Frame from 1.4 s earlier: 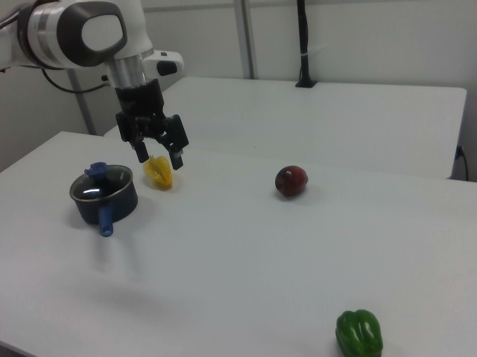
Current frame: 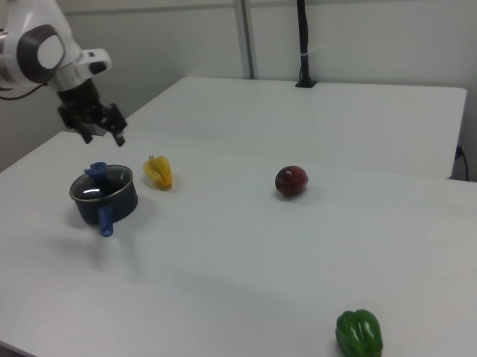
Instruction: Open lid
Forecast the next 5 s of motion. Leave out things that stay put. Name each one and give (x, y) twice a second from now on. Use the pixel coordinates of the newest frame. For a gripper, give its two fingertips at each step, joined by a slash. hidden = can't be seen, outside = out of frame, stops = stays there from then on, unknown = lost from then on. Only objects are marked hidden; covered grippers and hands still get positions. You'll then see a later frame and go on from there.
glass lid with blue knob: (101, 182) (101, 182) (101, 182) (101, 182) (101, 182) (100, 180) (102, 173) (160, 196) (209, 218) (218, 235) (219, 235)
gripper: (122, 144)/(92, 142) (102, 156)/(73, 153) (109, 165)/(82, 161) (108, 172)/(85, 168) (106, 174)/(85, 171) (104, 173)/(87, 171) (104, 162)/(87, 159) (162, 160)/(147, 156) (215, 212)/(200, 204) (223, 228)/(209, 219) (231, 220)/(208, 206)

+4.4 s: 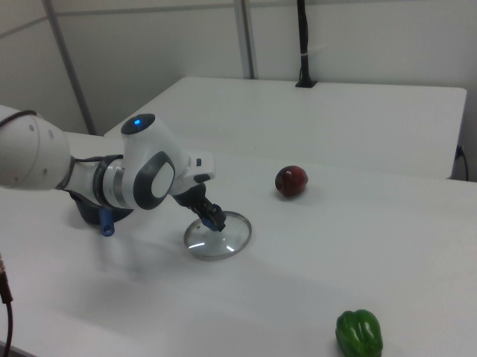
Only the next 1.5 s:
gripper: (222, 228)/(207, 220) (230, 226)/(207, 213) (222, 188)/(197, 180) (163, 165)/(134, 162)

